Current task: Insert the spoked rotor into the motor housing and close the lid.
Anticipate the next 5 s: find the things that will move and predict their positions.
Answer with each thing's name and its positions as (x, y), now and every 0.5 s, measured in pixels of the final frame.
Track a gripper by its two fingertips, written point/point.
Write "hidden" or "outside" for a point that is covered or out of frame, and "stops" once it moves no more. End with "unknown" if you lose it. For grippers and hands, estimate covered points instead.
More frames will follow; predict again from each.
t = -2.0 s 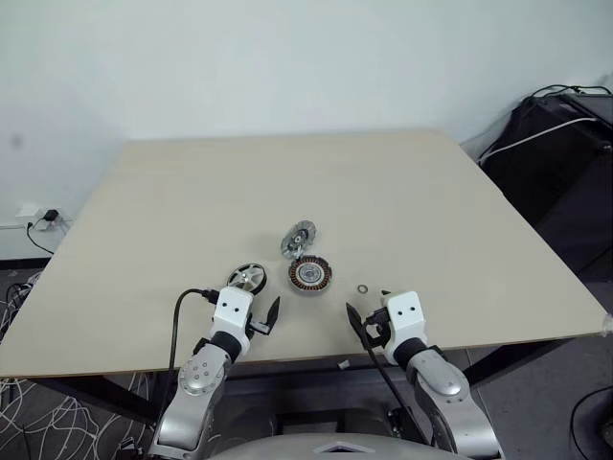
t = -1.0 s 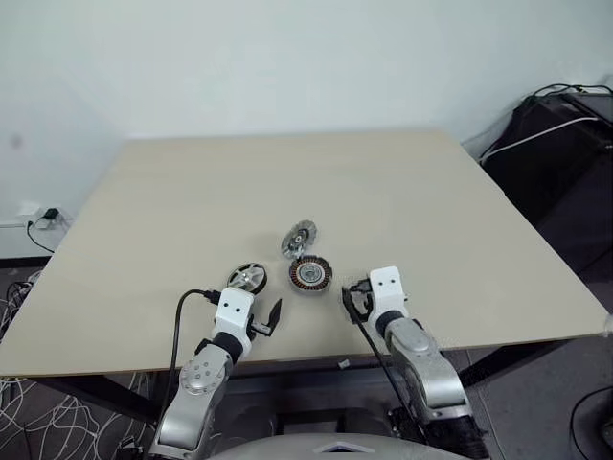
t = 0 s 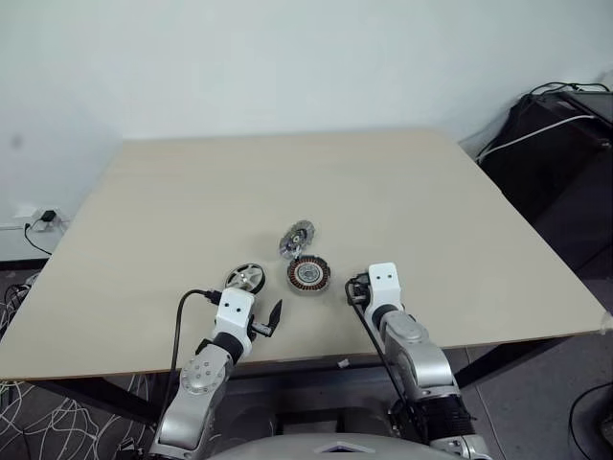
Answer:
right gripper: (355, 288)/(365, 284) (333, 282)/(341, 278) (310, 276)/(318, 272) (297, 272)/(304, 268) (298, 272)/(305, 268) (298, 271)/(305, 267) (293, 268)/(301, 264) (291, 266)/(299, 262) (289, 267)/(297, 262) (291, 268)/(298, 263) (296, 268)/(302, 262)

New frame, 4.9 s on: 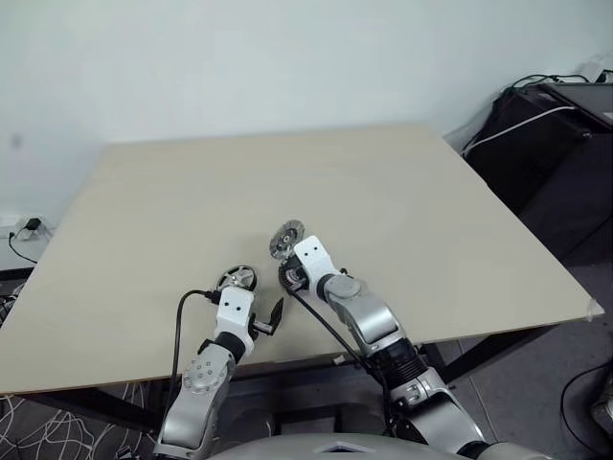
spoked rotor: (237, 283) (237, 283) (239, 281) (241, 280) (242, 279) (246, 279) (247, 277) (258, 230) (282, 252) (299, 266) (304, 269)
left gripper: (284, 297)/(239, 290) (269, 289)/(228, 287) (252, 289)/(231, 301) (251, 285)/(238, 296) (248, 277)/(244, 287) (243, 273)/(240, 283) (240, 278)/(239, 286) (247, 239)/(245, 247) (272, 256)/(270, 264) (289, 268)/(287, 275) (297, 270)/(294, 278)
right gripper: (292, 269)/(299, 264) (310, 261)/(315, 254) (313, 263)/(318, 258) (313, 264)/(317, 259) (312, 265)/(317, 260) (312, 266)/(317, 262) (312, 266)/(317, 262) (312, 266)/(317, 262) (327, 272)/(331, 267) (336, 274)/(339, 270) (335, 274)/(339, 270)

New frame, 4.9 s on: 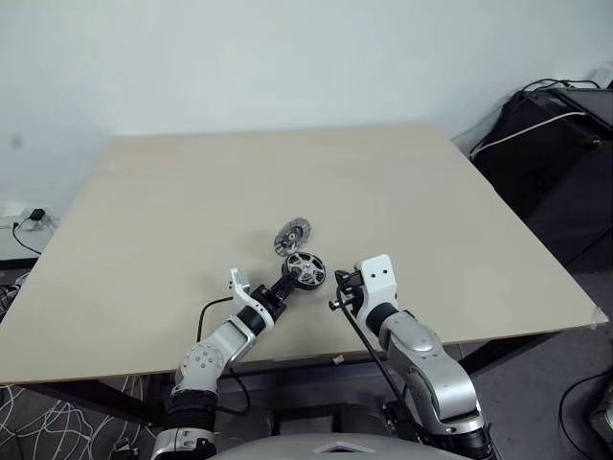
left gripper: (297, 270)/(294, 278) (297, 269)/(294, 278) (300, 258)/(293, 275) (297, 258)/(287, 275) (298, 276)/(278, 278) (278, 277)/(267, 274) (283, 286)/(277, 284) (284, 288)/(280, 286) (279, 287)/(275, 285) stops
right gripper: (335, 274)/(339, 270) (335, 274)/(339, 270) (335, 274)/(339, 270) (334, 273)/(338, 269) (329, 267)/(333, 262) (308, 264)/(313, 258) (296, 264)/(302, 258) (299, 270)/(304, 261) (304, 276)/(307, 265) stops

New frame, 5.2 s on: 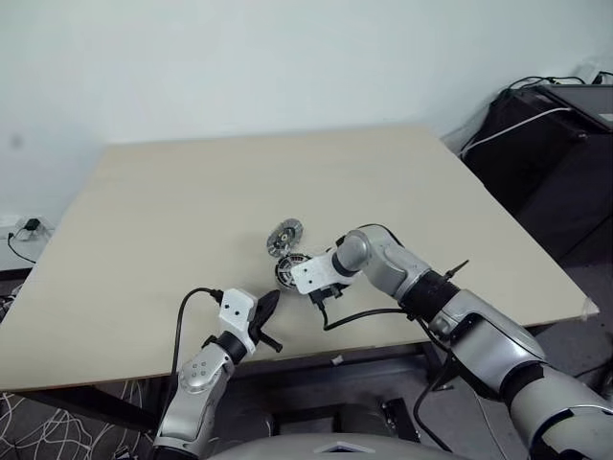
spoked rotor: (296, 272) (296, 272) (302, 267) (316, 266) (325, 269) (318, 283) (316, 288) (309, 289) (302, 290) stops
motor housing with copper coils: (296, 274) (296, 274) (302, 271) (314, 270) (321, 274) (315, 287) (312, 291) (308, 292) (302, 292) stops
round grey motor lid: (284, 238) (284, 238) (306, 235) (332, 240) (354, 245) hidden hidden hidden (332, 276) (332, 276) (328, 274)
left gripper: (280, 291)/(277, 289) (283, 292)/(279, 290) (283, 292)/(279, 290) (284, 294)/(281, 292) (287, 296)/(284, 295) (287, 298)/(284, 297) (287, 300)/(284, 299) stops
right gripper: (304, 277)/(307, 265) (302, 276)/(306, 264) (303, 275)/(308, 264) (312, 276)/(318, 265) (315, 282)/(322, 272) (303, 295)/(311, 287) (298, 297)/(307, 291) (281, 285)/(288, 281) (255, 267)/(261, 263) (331, 190)/(340, 180) (370, 271)/(376, 264)

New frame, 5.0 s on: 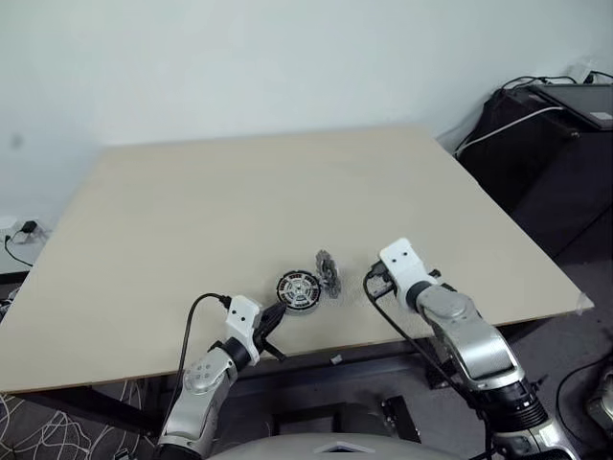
round grey motor lid: (328, 274) (325, 277) (306, 287) (305, 289) (307, 289) (307, 290) (306, 290) stops
right gripper: (370, 271)/(376, 264) (331, 282)/(336, 276) (304, 286)/(312, 278) (297, 279)/(311, 265) (294, 282)/(312, 257) (290, 303)/(308, 272) (296, 305)/(309, 275) (297, 302)/(309, 276) (295, 294)/(312, 273) stops

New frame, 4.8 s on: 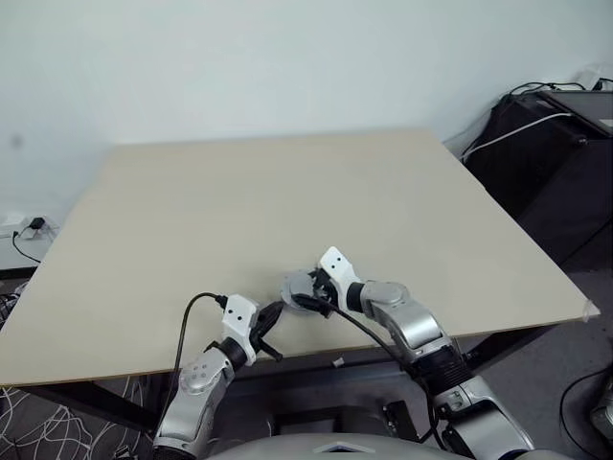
left gripper: (284, 303)/(281, 301) (282, 303)/(279, 301) (282, 302)/(279, 300) (282, 303)/(279, 301) (283, 303)/(280, 301) (283, 303)/(280, 301) (284, 295)/(281, 293) (285, 282)/(283, 279) (289, 276)/(287, 273) (295, 278)/(292, 275) (295, 280)/(292, 277)

